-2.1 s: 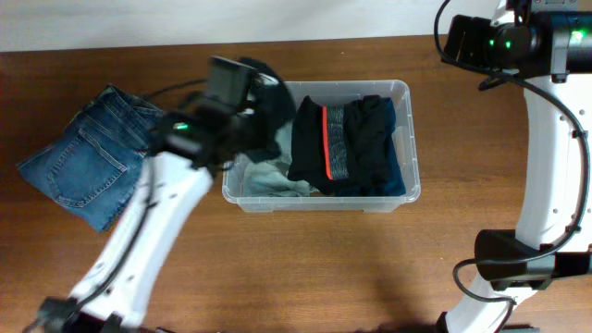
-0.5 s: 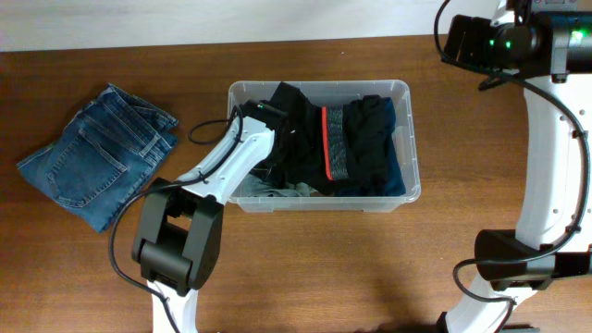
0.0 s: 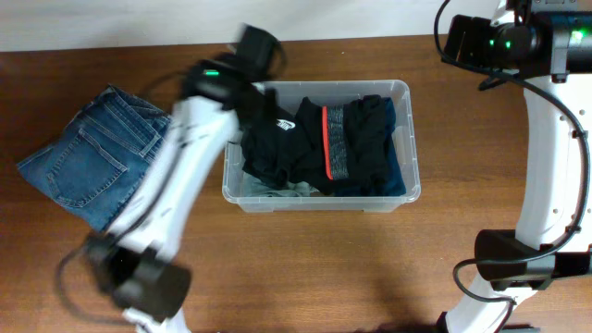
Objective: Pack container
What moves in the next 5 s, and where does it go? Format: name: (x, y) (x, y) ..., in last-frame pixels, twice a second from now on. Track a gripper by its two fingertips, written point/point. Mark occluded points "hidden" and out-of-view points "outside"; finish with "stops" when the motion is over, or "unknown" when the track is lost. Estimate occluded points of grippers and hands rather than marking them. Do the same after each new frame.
folded blue jeans: (100, 156) (100, 156) (100, 156) (100, 156) (100, 156) (100, 156) (100, 156) (110, 149) (117, 142) stops
left gripper: (262, 106)/(259, 132) (125, 93)/(139, 118) (76, 151)/(102, 166) (39, 196)/(74, 204) (46, 192)/(80, 199) (54, 190)/(87, 201) (49, 184)/(80, 191) (65, 167)/(97, 169) (78, 157)/(108, 163) (80, 166)/(107, 172) (83, 174)/(107, 181)

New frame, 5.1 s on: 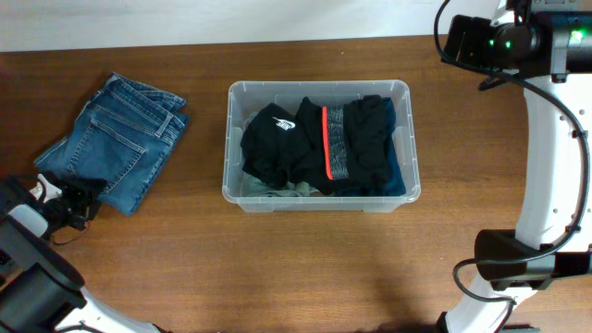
folded blue jeans: (116, 143) (113, 152) (110, 161) (107, 170) (108, 171) (108, 173) (111, 168) (115, 161) (117, 150) (109, 118) (102, 86)
left gripper: (83, 176)/(106, 183) (80, 180)/(101, 189) (77, 185)/(96, 195) (74, 190)/(91, 202) (80, 188)/(100, 198) (86, 185)/(109, 195) (88, 184)/(112, 193) (89, 183)/(112, 192) (90, 173)/(112, 182) (90, 126)/(107, 132) (90, 78)/(102, 83)

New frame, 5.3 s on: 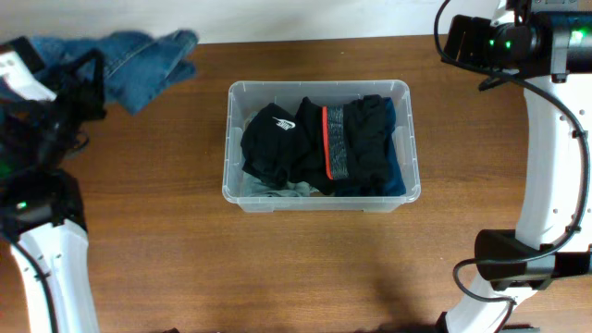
folded blue jeans: (97, 67) (221, 50) (325, 63) (363, 70) (384, 81) (372, 93) (362, 98) (357, 103) (352, 111) (336, 122) (323, 130)
left gripper: (90, 50)/(99, 54) (208, 24)/(216, 28) (305, 27)/(310, 33) (349, 37)/(353, 44) (377, 54)/(382, 61) (367, 67)/(372, 75) (350, 68)/(353, 76) (346, 69)/(350, 78) (334, 73)/(338, 81) (304, 94)/(304, 105) (281, 112)/(278, 126)

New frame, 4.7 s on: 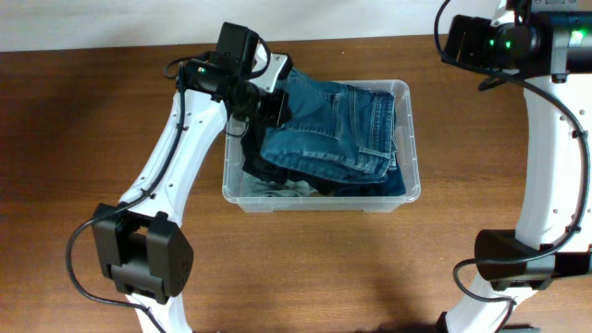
folded blue jeans: (329, 128) (321, 133) (318, 139) (317, 142) stops
left gripper: (290, 104)/(288, 117) (279, 116)/(274, 131) (272, 120)/(266, 135) (268, 118)/(263, 134) (269, 115)/(264, 132) (296, 126)/(291, 144) (328, 140)/(322, 158) (346, 137)/(340, 155) (362, 131)/(356, 149) (331, 111)/(325, 129) (283, 99)/(278, 118)

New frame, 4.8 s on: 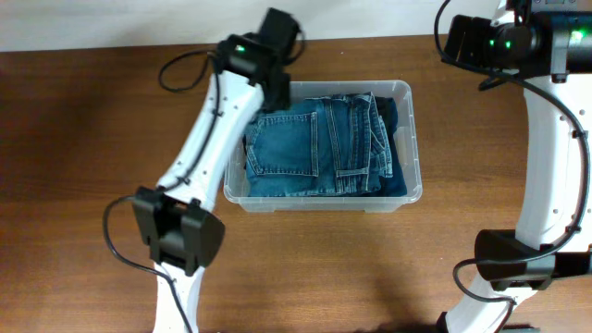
left gripper: (285, 93)/(279, 111) (281, 106)/(276, 126) (312, 108)/(307, 127) (344, 109)/(338, 129) (357, 113)/(351, 135) (356, 152)/(348, 172) (320, 139)/(315, 161) (204, 113)/(210, 138) (174, 103)/(184, 129) stops
right gripper: (452, 28)/(446, 59) (452, 28)/(446, 59) (452, 28)/(446, 59) (452, 28)/(446, 59) (452, 28)/(446, 59) (452, 28)/(446, 59) (452, 28)/(446, 59) (452, 28)/(446, 59) (452, 28)/(446, 59) (450, 28)/(444, 59) (442, 44)/(438, 91)

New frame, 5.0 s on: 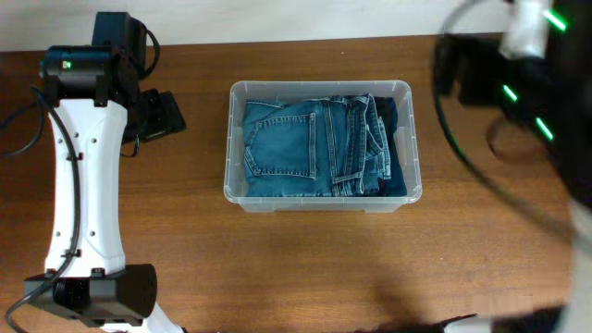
right gripper: (442, 44)/(438, 91) outside outside (462, 214)/(531, 215) (432, 195)/(492, 193) (431, 188)/(487, 190) (429, 190)/(484, 193) (424, 193)/(479, 196) (421, 195)/(475, 199) stops

